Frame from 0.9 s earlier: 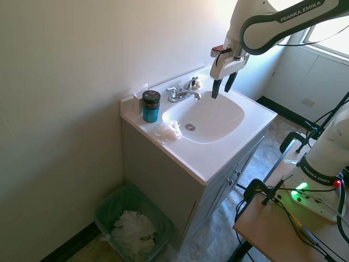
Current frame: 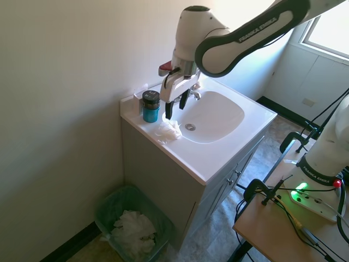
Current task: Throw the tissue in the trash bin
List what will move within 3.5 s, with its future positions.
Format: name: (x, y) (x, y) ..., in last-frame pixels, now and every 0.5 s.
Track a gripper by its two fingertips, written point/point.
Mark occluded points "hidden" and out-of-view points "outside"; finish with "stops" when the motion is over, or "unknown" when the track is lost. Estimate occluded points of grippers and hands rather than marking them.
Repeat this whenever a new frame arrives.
crumpled white tissue: (168, 132) (169, 132) (169, 131) (172, 130) (174, 129) (163, 125) (147, 143) (139, 158)
gripper: (182, 108)/(170, 118) (174, 120)/(162, 130) (179, 124)/(167, 134) (177, 129)/(170, 135) (175, 130)/(173, 131) (167, 125)/(167, 125) (146, 150)/(146, 150) (142, 155)/(142, 156)

